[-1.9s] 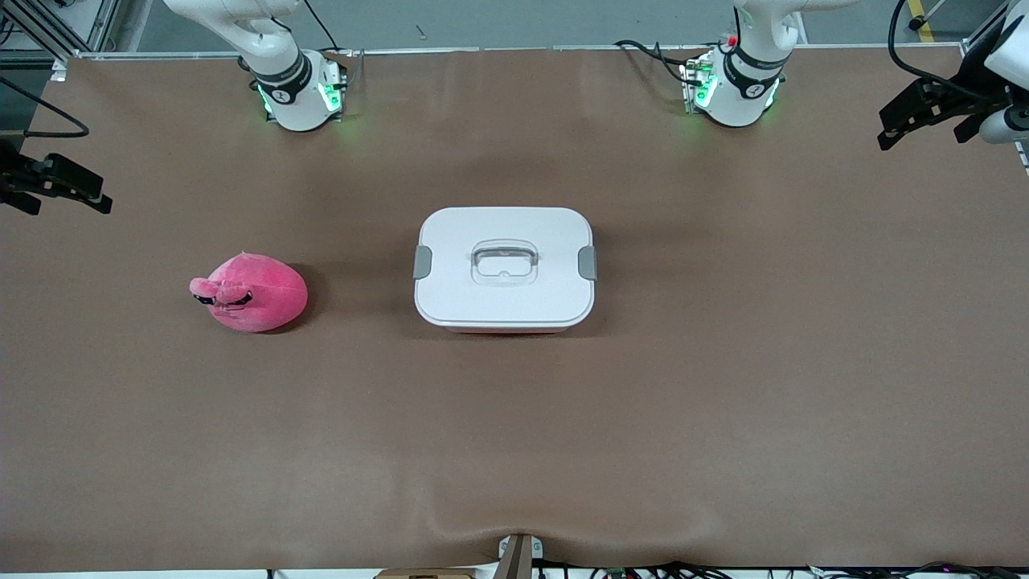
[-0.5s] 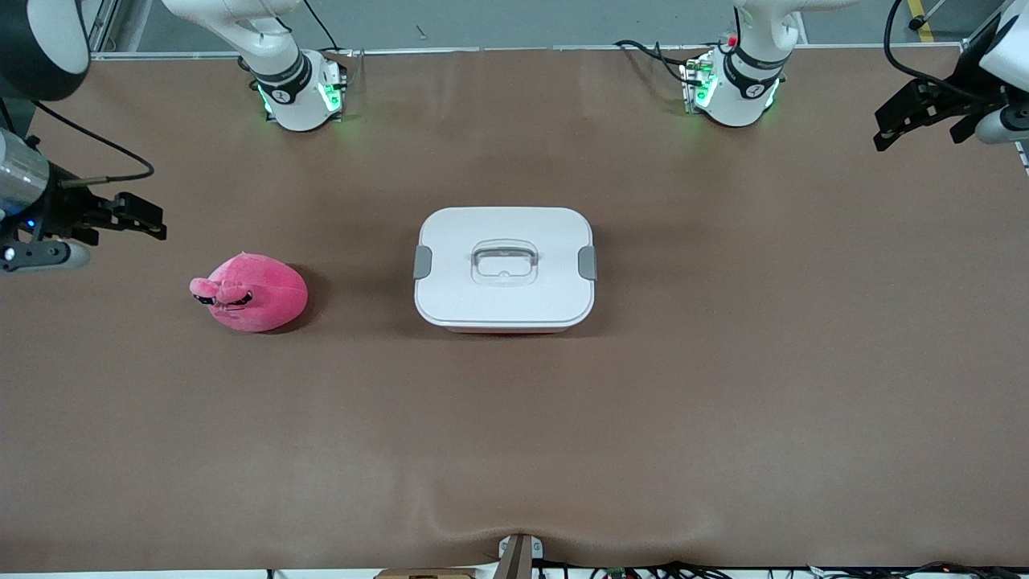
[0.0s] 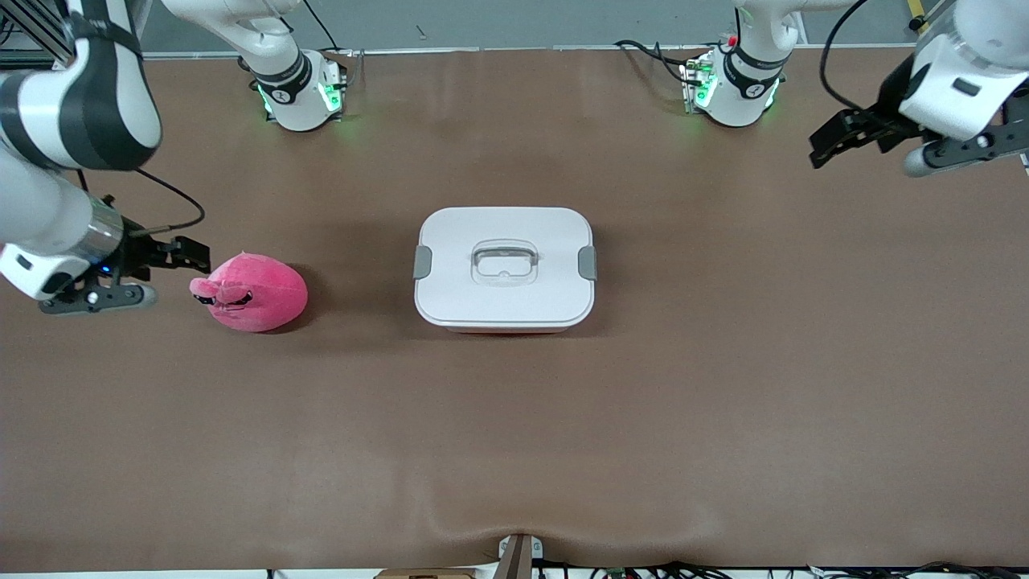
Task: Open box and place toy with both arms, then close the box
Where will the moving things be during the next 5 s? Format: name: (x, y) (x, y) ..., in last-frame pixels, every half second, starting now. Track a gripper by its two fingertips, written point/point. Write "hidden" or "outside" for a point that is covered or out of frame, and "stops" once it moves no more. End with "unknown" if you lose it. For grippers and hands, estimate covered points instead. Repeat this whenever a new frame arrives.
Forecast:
pink plush toy: (252, 293) (252, 293) (252, 293) (252, 292) (251, 290) (242, 284) (233, 278) (229, 271) (237, 262) (244, 254) (269, 254)
robot's left gripper: (812, 164)/(873, 149) (731, 196)/(784, 172) (643, 219)/(683, 183) (591, 237)/(613, 193) (551, 250)/(565, 205) (528, 252)/(532, 207) (522, 259)/(519, 217) (513, 260)/(514, 222) (506, 261)/(507, 224) (502, 262)/(504, 230) (500, 262)/(501, 235)
robot's right gripper: (151, 276)/(207, 269) (181, 296)/(232, 289) (206, 298)/(241, 293) (225, 293)/(228, 293) (220, 288)/(222, 287) (193, 275)/(194, 274) (187, 266)/(189, 266) (178, 256)/(180, 255) (193, 248)/(195, 247) (208, 234)/(210, 234) (220, 231)/(222, 230)

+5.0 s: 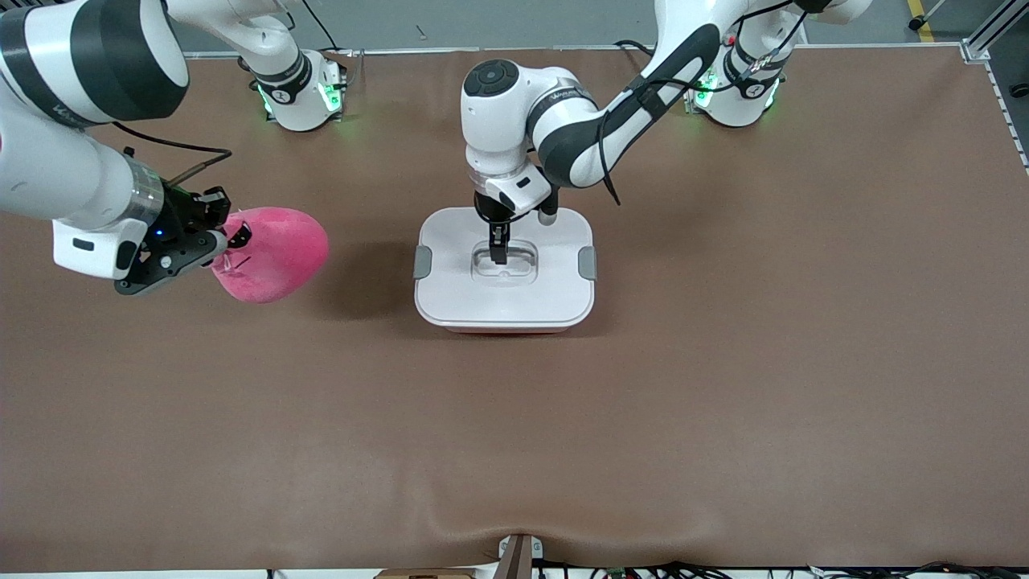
pink plush toy: (268, 254) (280, 248) (280, 255) (283, 257) (283, 266) (287, 278) (306, 282) (356, 277) (365, 284) (398, 270) (417, 255)
white box lid with grey handle: (505, 267) (505, 267) (505, 267) (505, 266) (508, 260) (524, 256) (589, 266) (657, 286) (706, 288) (714, 274) (717, 266)
robot's left gripper: (500, 262)/(501, 234) (500, 260)/(501, 239) (500, 254)/(501, 247) (500, 253)/(500, 251) (500, 251)/(500, 248) (512, 242)/(512, 239) (591, 258)/(591, 254) (663, 279)/(663, 275) (717, 286)/(717, 282) (731, 276)/(731, 272) (737, 270)/(739, 266)
robot's right gripper: (219, 232)/(221, 231) (234, 223)/(236, 222) (246, 221)/(247, 220) (248, 228)/(249, 226) (252, 235)/(253, 233) (252, 245)/(253, 243) (271, 253)/(271, 251) (332, 242)/(332, 240) (359, 237)/(359, 235) (390, 227)/(389, 225) (405, 217)/(404, 215)

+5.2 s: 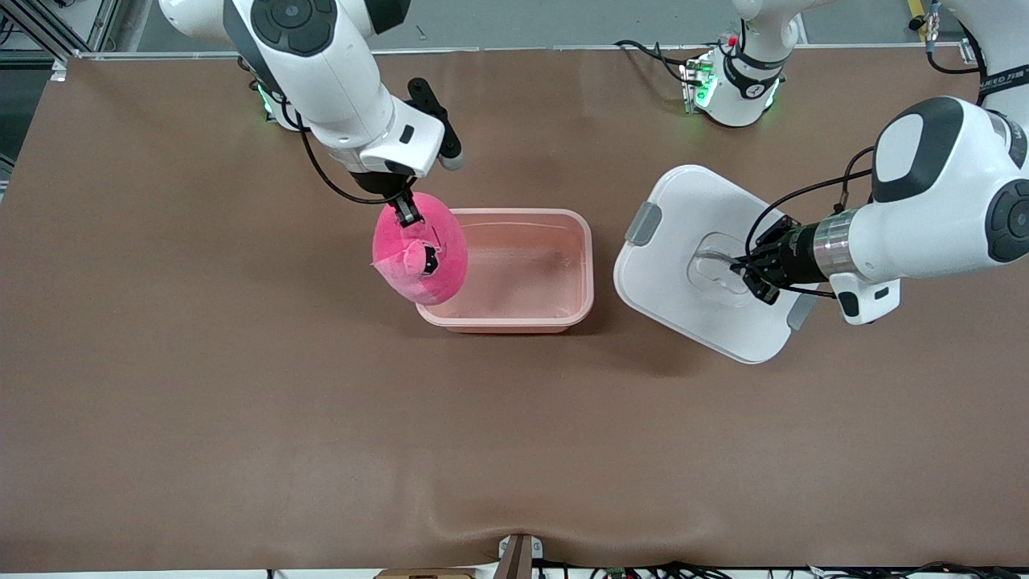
pink plush toy: (421, 249) (428, 264) (440, 264) (450, 266) (516, 273) (526, 273) hidden hidden hidden hidden hidden
white box lid with grey handle: (717, 264) (714, 265) (712, 265) (709, 265) (702, 264) (695, 267) (644, 268) (593, 270) (555, 271) (530, 274) (510, 274)
robot's left gripper: (735, 269)/(736, 265) (730, 271)/(732, 268) (729, 272)/(730, 269) (726, 272)/(727, 268) (720, 270)/(722, 267) (713, 273)/(714, 270) (651, 266)/(653, 263) (588, 261)/(589, 258) (556, 267)/(556, 264) (522, 262)/(522, 260) (505, 263)/(506, 260)
robot's right gripper: (411, 216)/(410, 214) (421, 220)/(420, 219) (437, 220)/(437, 219) (440, 227)/(440, 226) (446, 243)/(432, 211) (392, 267)/(382, 215) (217, 308)/(240, 251) (146, 271)/(188, 224) (82, 256)/(144, 225) (7, 225)/(76, 214) (13, 215)/(77, 217)

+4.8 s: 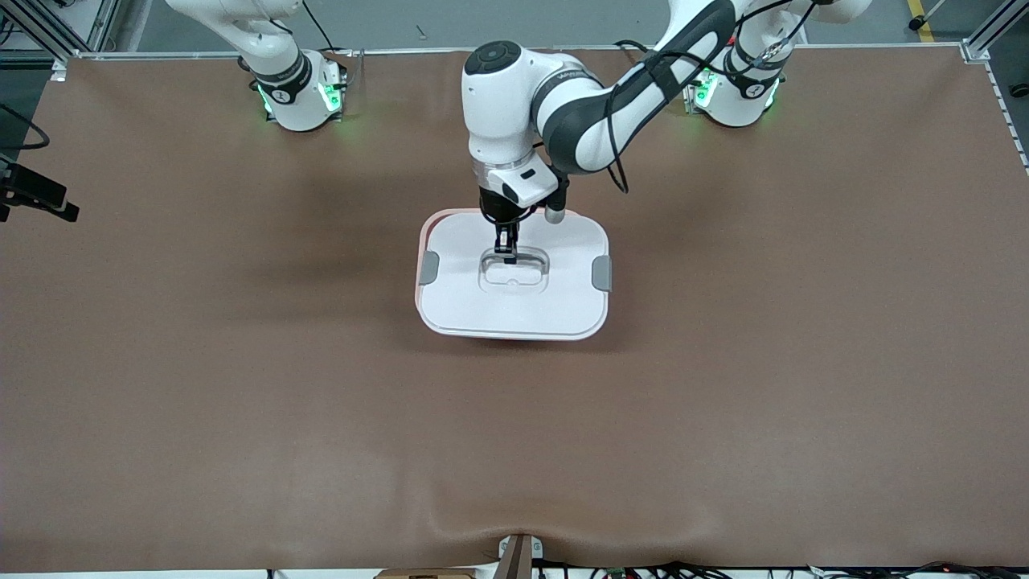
robot's left gripper: (509, 262)/(510, 259) (497, 261)/(497, 259) (495, 258)/(496, 256) (498, 258)/(498, 256) (498, 254)/(498, 252) (499, 253)/(500, 251) (501, 252)/(502, 250) (509, 263)/(510, 250) (514, 255)/(516, 215) (609, 266)/(620, 218) (722, 291)/(749, 245)
robot's right gripper: (10, 215)/(74, 216) (23, 215)/(87, 218) (35, 217)/(100, 219) (35, 220)/(100, 220) (36, 217)/(101, 218) (37, 217)/(102, 217) (45, 218)/(110, 217) stops

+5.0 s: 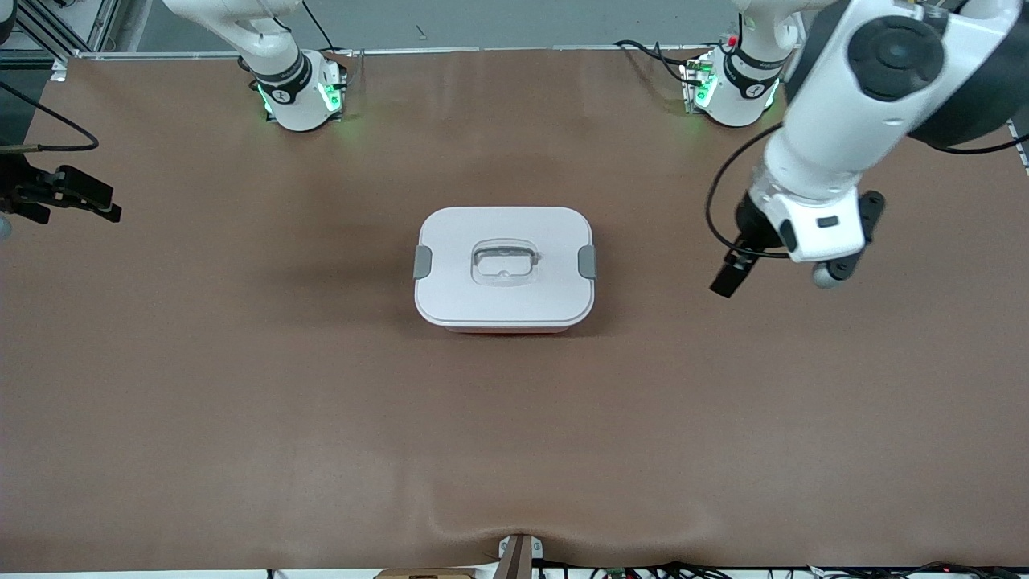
robot's left gripper: (717, 290)/(744, 243) (800, 281)/(846, 247) (834, 270)/(892, 246) (896, 231)/(969, 219) (877, 192)/(951, 183) (871, 162)/(943, 154) (876, 164)/(949, 158) (878, 167)/(951, 162) (875, 172)/(947, 167) (865, 172)/(935, 169) (864, 173)/(934, 170)
robot's right gripper: (51, 217)/(117, 216) (51, 216)/(116, 215) (55, 218)/(120, 216) (57, 216)/(125, 211) (60, 215)/(128, 209) (55, 212)/(122, 208) (58, 204)/(124, 201) (58, 202)/(125, 199) stops

